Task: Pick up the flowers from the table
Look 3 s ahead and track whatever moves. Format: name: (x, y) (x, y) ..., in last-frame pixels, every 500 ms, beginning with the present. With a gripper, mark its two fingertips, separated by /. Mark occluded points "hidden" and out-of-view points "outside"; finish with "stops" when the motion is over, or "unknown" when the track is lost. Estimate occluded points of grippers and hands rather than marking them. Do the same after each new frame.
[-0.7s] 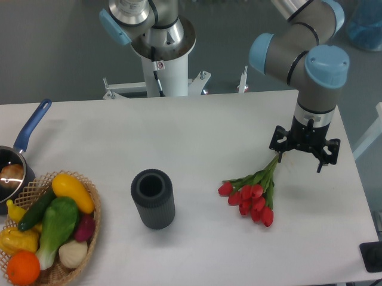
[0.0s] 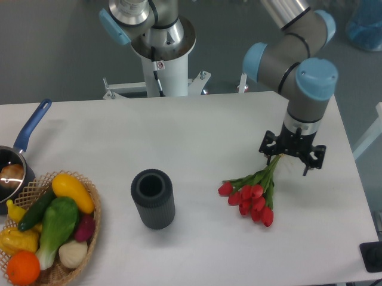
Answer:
bunch of red tulips: (254, 192) (254, 192) (254, 192) (261, 191) (269, 189) (280, 187) (297, 182)
gripper: (306, 172)/(273, 163) (286, 168)/(256, 156) (281, 176)/(252, 162) (273, 186)/(246, 172) (262, 184)/(255, 180) (285, 171)/(279, 169) (304, 165)/(297, 163)

